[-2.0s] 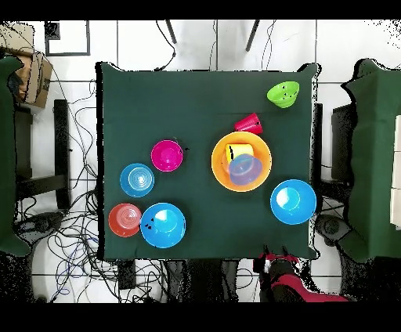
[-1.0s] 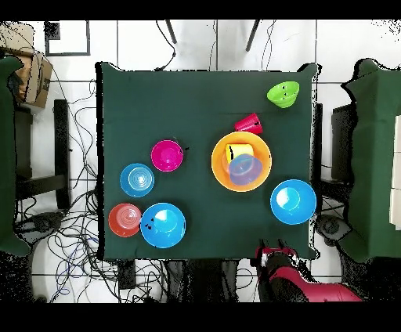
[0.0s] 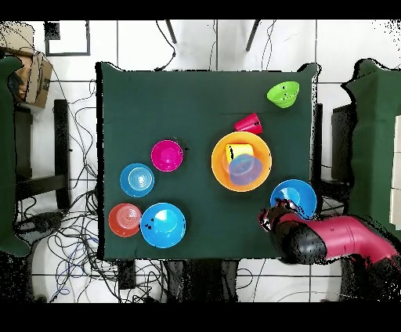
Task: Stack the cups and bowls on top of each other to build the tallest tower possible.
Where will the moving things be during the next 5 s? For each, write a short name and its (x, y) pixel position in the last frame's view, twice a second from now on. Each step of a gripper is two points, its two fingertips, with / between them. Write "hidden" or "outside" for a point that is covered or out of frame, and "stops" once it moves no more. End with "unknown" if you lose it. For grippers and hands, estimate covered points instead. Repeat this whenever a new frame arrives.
gripper: (263, 211)/(274, 204) (262, 181)/(272, 173) (251, 170)/(262, 162) (250, 168)/(262, 162) (254, 173)/(266, 167) (261, 178)/(273, 173) (273, 185)/(285, 180) (279, 189)/(291, 184) (276, 189)/(287, 183) (265, 190)/(275, 183) (260, 192)/(270, 185)

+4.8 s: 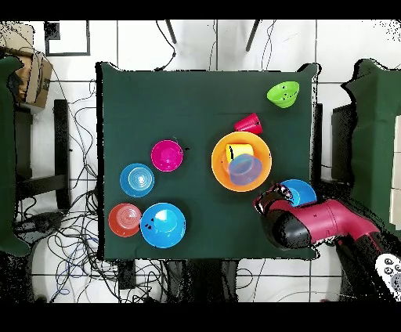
gripper: (260, 191)/(270, 184) (262, 194)/(272, 187) (269, 197)/(279, 190) (267, 197)/(277, 190) (264, 198)/(274, 191) (266, 201)/(276, 195) (271, 206)/(282, 202) (268, 210)/(280, 208) (264, 209)/(276, 207) (265, 207)/(277, 205) (273, 209)/(285, 207)

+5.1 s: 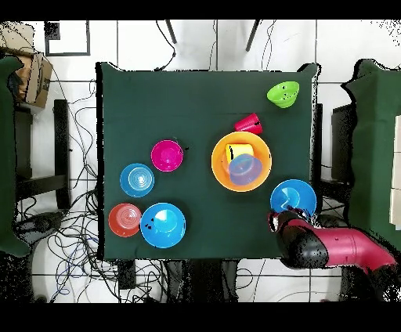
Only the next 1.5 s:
gripper: (273, 210)/(285, 207) (269, 204)/(281, 201) (263, 202)/(274, 198) (249, 205)/(259, 199)

